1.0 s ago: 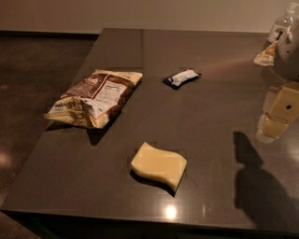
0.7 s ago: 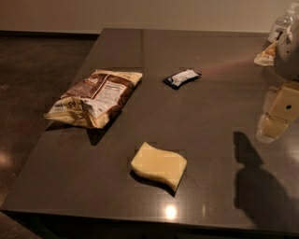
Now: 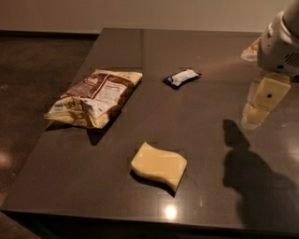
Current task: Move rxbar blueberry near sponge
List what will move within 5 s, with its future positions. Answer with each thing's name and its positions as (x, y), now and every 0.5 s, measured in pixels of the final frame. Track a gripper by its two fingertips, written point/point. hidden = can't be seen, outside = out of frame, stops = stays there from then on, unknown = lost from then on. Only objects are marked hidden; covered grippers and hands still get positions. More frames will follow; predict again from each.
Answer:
dark blue snack bar: (182, 78) (182, 78) (182, 78) (182, 78) (182, 78) (182, 78) (182, 78) (182, 78) (182, 78) (183, 79) (187, 82)
robot gripper: (242, 57)/(248, 127) (222, 57)/(231, 114) (205, 56)/(219, 104) (190, 52)/(206, 96) (178, 50)/(194, 91) (171, 52)/(189, 91) (169, 53)/(188, 91) (168, 58)/(190, 92) (170, 67)/(191, 94) (173, 71)/(190, 92) (179, 77)/(189, 87)

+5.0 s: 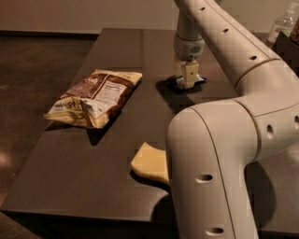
dark blue snack bar: (187, 82) (187, 82) (187, 82) (187, 82) (187, 81) (186, 80) (185, 79) (186, 82) (188, 92) (189, 113) (185, 122)
robot gripper: (179, 77)/(189, 87) (179, 77)/(189, 87) (179, 77)/(189, 87) (179, 76)/(189, 87) (178, 76)/(188, 86) (178, 74)/(187, 85) (178, 72)/(186, 84) (178, 74)/(187, 88) (180, 83)/(191, 98) (179, 104)/(192, 120) (176, 112)/(190, 130)

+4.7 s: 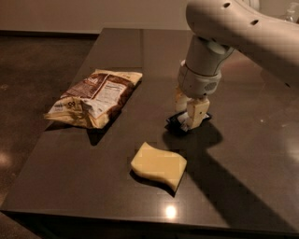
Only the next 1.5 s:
dark blue snack bar: (189, 120) (183, 123) (178, 125) (175, 127)
robot gripper: (179, 111)/(192, 127) (174, 113)/(189, 131) (170, 116)/(186, 134) (167, 117)/(184, 136)

